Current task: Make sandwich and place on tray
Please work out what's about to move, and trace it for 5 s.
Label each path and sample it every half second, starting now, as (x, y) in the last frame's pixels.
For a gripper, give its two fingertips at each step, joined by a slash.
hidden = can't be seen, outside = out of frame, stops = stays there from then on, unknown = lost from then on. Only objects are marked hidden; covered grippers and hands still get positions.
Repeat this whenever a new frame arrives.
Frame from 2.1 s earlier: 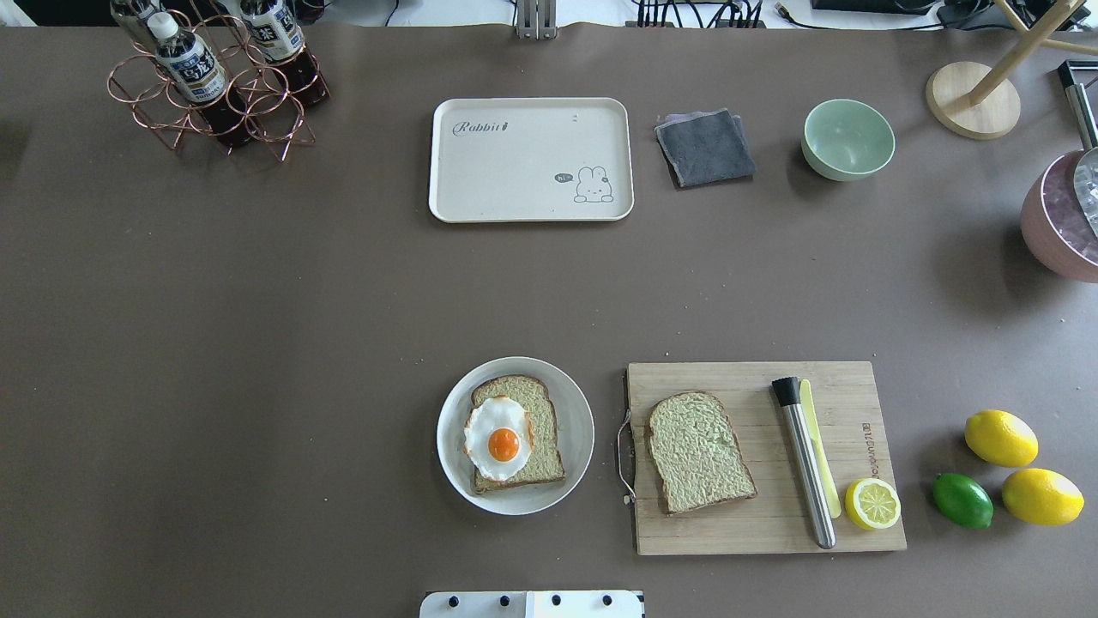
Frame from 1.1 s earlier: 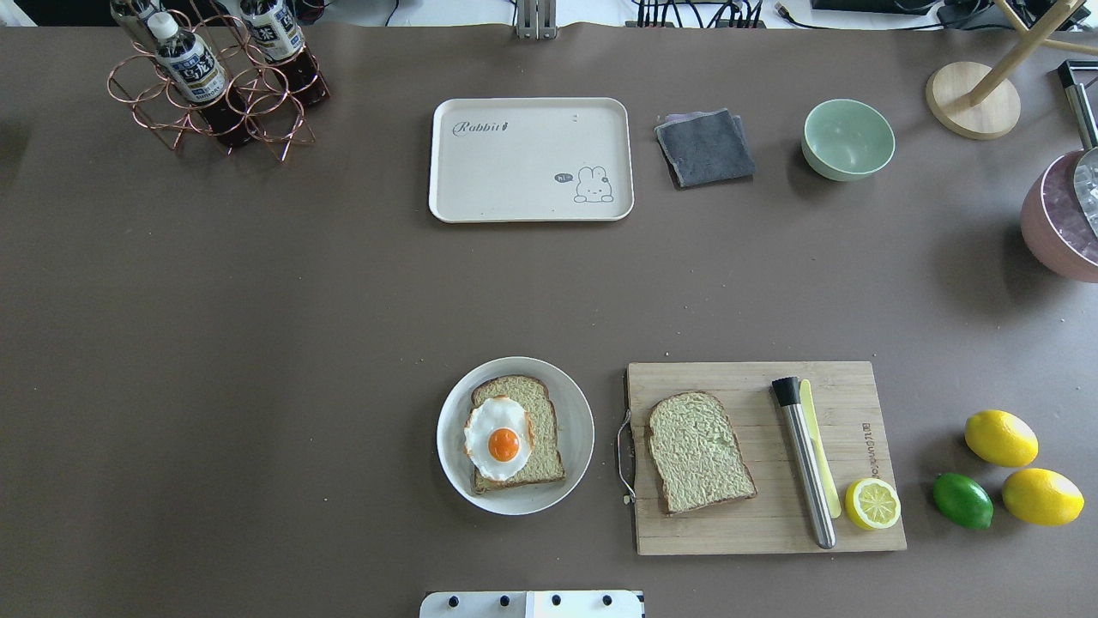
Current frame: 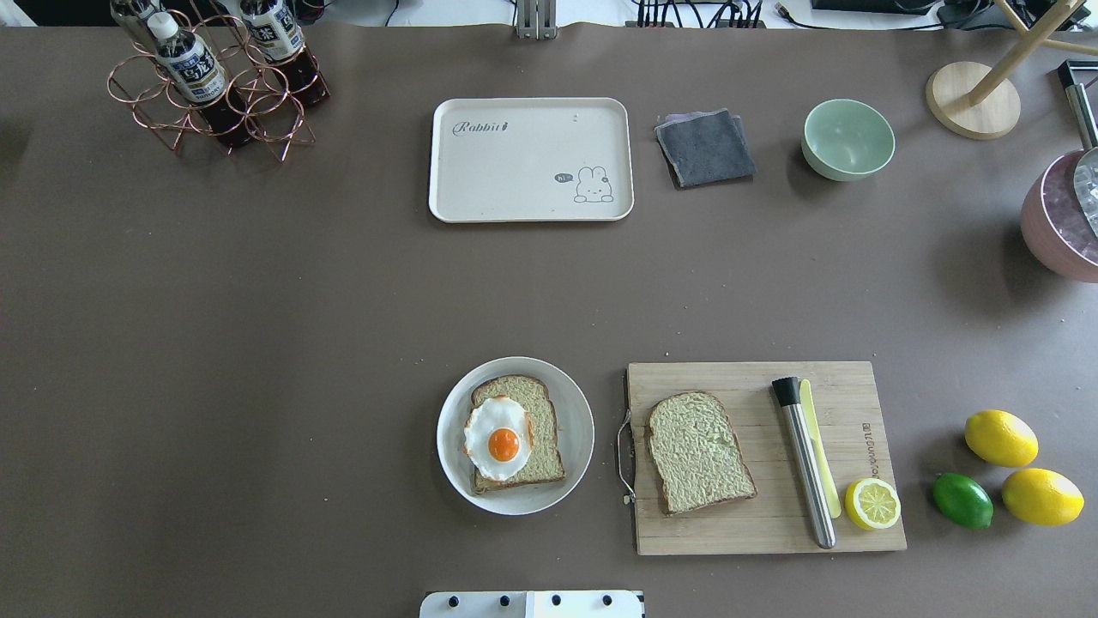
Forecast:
robot's left gripper: outside outside outside outside outside outside outside outside outside (45, 276)/(84, 266) (101, 283)/(136, 261)
robot's right gripper: outside outside outside outside outside outside outside outside outside (981, 200)/(1032, 205) (911, 222)/(961, 233)

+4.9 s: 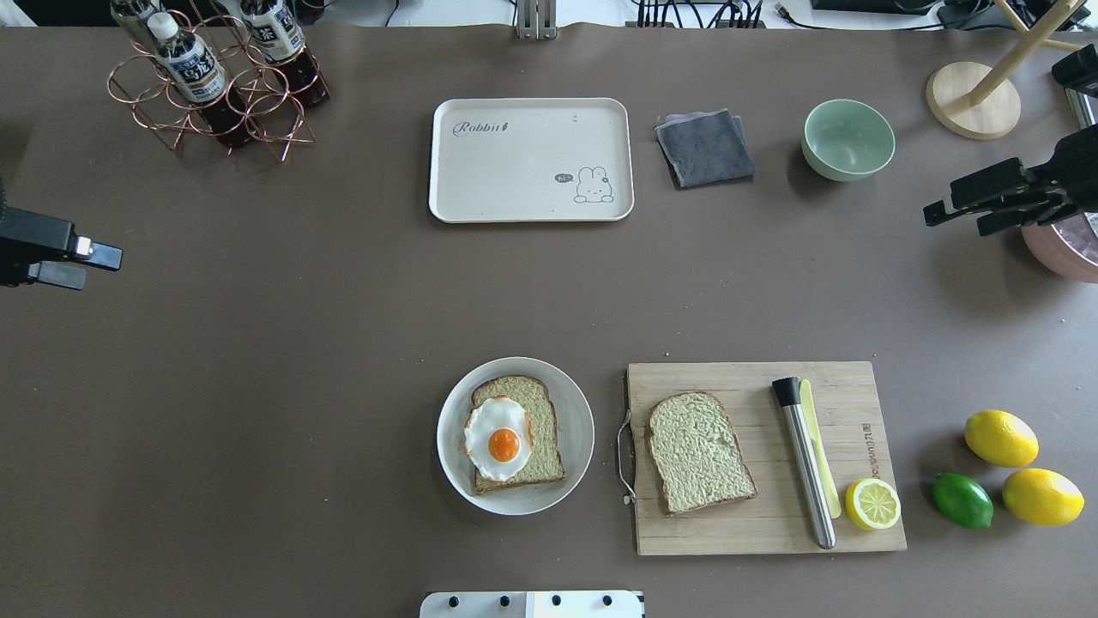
plain bread slice: (698, 452) (698, 452) (698, 452) (698, 452) (698, 452) (698, 452) (698, 452) (697, 450) (692, 445) (668, 429) (613, 410)
robot's left gripper: (82, 281)/(116, 263) (153, 294)/(189, 264) (189, 328)/(227, 294) (192, 333)/(230, 297) (192, 334)/(230, 297) (192, 333)/(230, 297) (192, 334)/(229, 297) (192, 334)/(229, 297) (192, 334)/(230, 297) (194, 333)/(231, 297) (198, 343)/(237, 308)
robot's right gripper: (928, 218)/(978, 227) (867, 237)/(918, 250) (808, 286)/(857, 300) (733, 379)/(782, 380) (713, 428)/(763, 423) (716, 451)/(757, 444) (715, 454)/(750, 448) (721, 451)/(734, 449) (720, 441)/(725, 441) (701, 425)/(705, 425) (635, 405)/(638, 405)

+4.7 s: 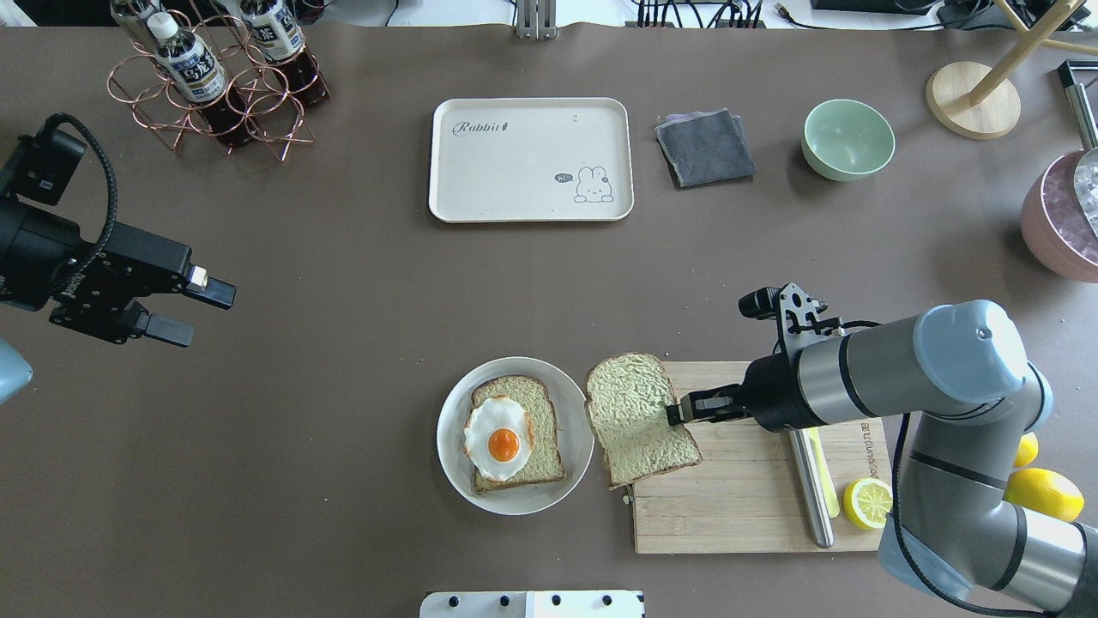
plain bread slice: (640, 419) (592, 403) (563, 400) (533, 414) (512, 427) stops
robot's left gripper: (195, 335)/(233, 299) (200, 347)/(239, 313) (195, 355)/(234, 326) (190, 357)/(229, 329) (190, 356)/(229, 328) (191, 356)/(230, 328) (193, 358)/(232, 330) (198, 365)/(239, 338) (218, 379)/(259, 360) (249, 408)/(293, 400) (317, 428)/(356, 425)
robot's right gripper: (674, 417)/(676, 416) (620, 399)/(623, 399) (598, 396)/(601, 396) (556, 413)/(559, 413) (543, 425)/(547, 425) (538, 434)/(542, 434) (523, 415)/(568, 415) (554, 379)/(620, 385) (609, 316)/(673, 330) (660, 277)/(720, 293) (676, 272)/(735, 287)

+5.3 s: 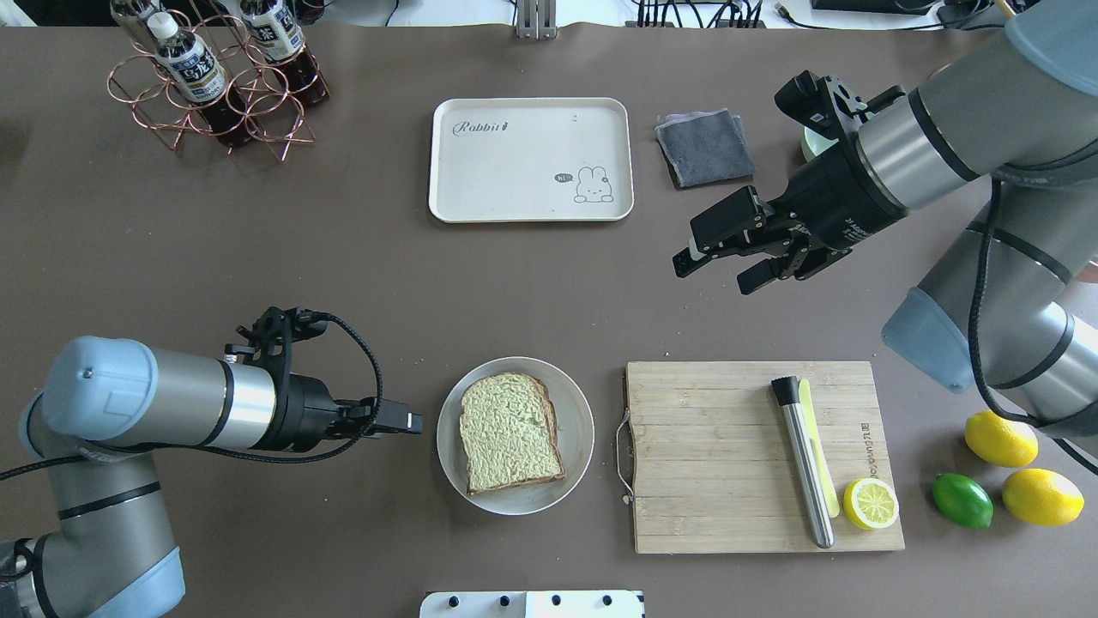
plain bread slice: (510, 433) (510, 433) (510, 433) (510, 433) (508, 454) (515, 458) (523, 438) (537, 367) (531, 285) (525, 221) (518, 157)
round white plate: (515, 436) (515, 436) (515, 436) (515, 436) (518, 448) (522, 446) (528, 427) (540, 359) (533, 281) (521, 220) (510, 159)
bread slice with egg topping: (516, 434) (516, 434) (516, 434) (516, 434) (517, 450) (522, 447) (528, 429) (540, 362) (536, 287) (527, 226) (517, 166)
robot's left gripper: (380, 429)/(419, 424) (422, 429)/(454, 424) (424, 434)/(447, 430) (436, 457)/(457, 454) (445, 457)/(455, 456) (451, 454)/(453, 454) (455, 439)/(458, 438) (466, 378)/(469, 377) (462, 316)/(464, 315) (466, 273)/(468, 271) (466, 209)/(467, 207)
robot's right gripper: (677, 270)/(736, 286) (677, 270)/(736, 285) (677, 270)/(735, 285) (678, 270)/(736, 285) (678, 270)/(736, 285) (678, 268)/(736, 282) (678, 268)/(736, 283) (682, 267)/(740, 281) (703, 247)/(757, 261) (718, 203)/(772, 223) (720, 182)/(775, 204)

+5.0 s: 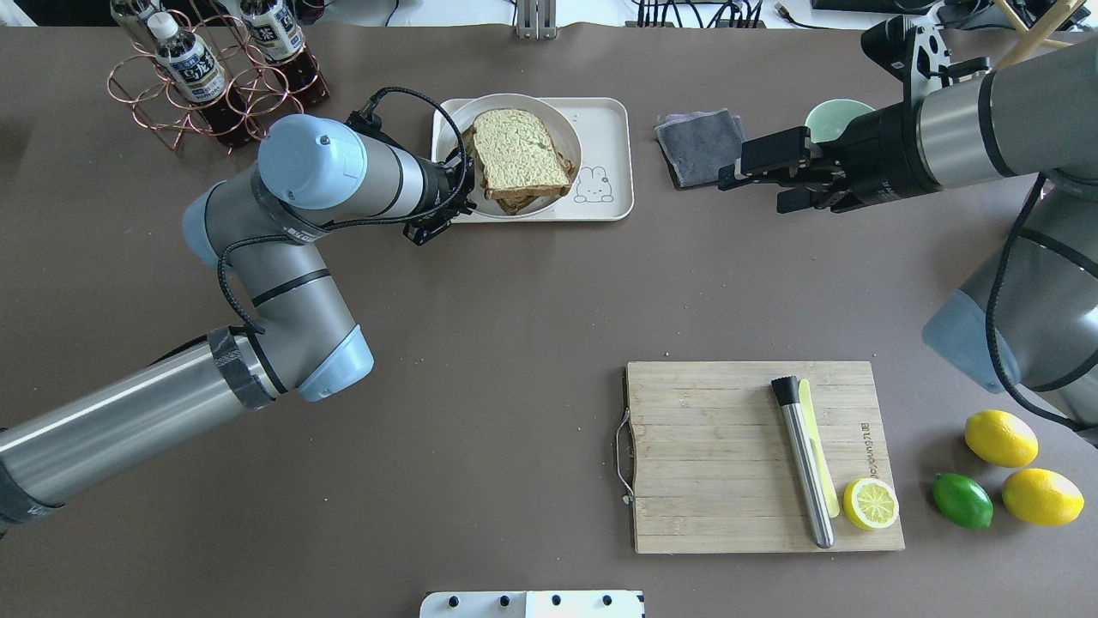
robot's left gripper: (466, 207)/(468, 205) (476, 191)/(478, 189) (486, 198)/(487, 196) (475, 211)/(498, 176) (429, 219)/(464, 169) (375, 238)/(414, 185) (301, 238)/(354, 188) (199, 238)/(267, 200) (6, 169)/(97, 158) outside outside
robot's right gripper: (720, 181)/(775, 203) (720, 170)/(775, 192) (719, 164)/(773, 187) (715, 160)/(770, 184) (714, 160)/(769, 184) (713, 162)/(768, 186) (735, 161)/(790, 183) (851, 158)/(910, 162) (1029, 152)/outside outside outside

